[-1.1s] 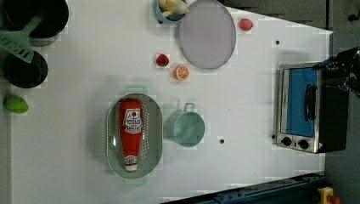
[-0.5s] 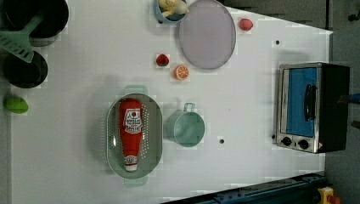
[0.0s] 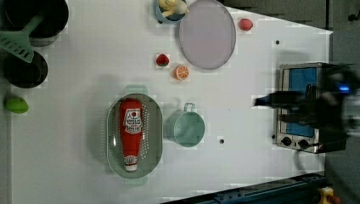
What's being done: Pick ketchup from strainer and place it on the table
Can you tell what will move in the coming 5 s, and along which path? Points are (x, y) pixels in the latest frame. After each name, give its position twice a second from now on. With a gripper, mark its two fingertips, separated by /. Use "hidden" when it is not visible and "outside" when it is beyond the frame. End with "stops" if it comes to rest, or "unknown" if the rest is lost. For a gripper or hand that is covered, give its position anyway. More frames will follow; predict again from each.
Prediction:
red ketchup bottle: (131, 132) (131, 132) (132, 132) (133, 131) (133, 131) (135, 131) (141, 140) (171, 140) (222, 113) (276, 84) (298, 88)
black robot gripper: (254, 102)/(280, 118) (177, 129)/(206, 136) (148, 136)/(176, 140) (133, 135)/(159, 137) (122, 132)/(146, 133) (124, 130)/(144, 131) (129, 135)/(152, 137) (157, 135)/(183, 136) (208, 108)/(234, 109) (264, 78)/(287, 77) (288, 82)/(309, 84)

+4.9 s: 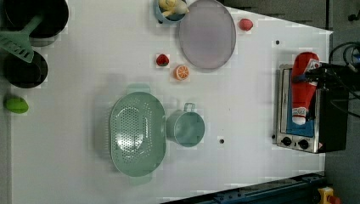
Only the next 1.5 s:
red ketchup bottle: (304, 86) (280, 96) (241, 107) (235, 111)
black robot gripper: (292, 79)/(314, 81) (271, 90)/(289, 95) (233, 102)/(250, 104) (226, 106)/(243, 108)

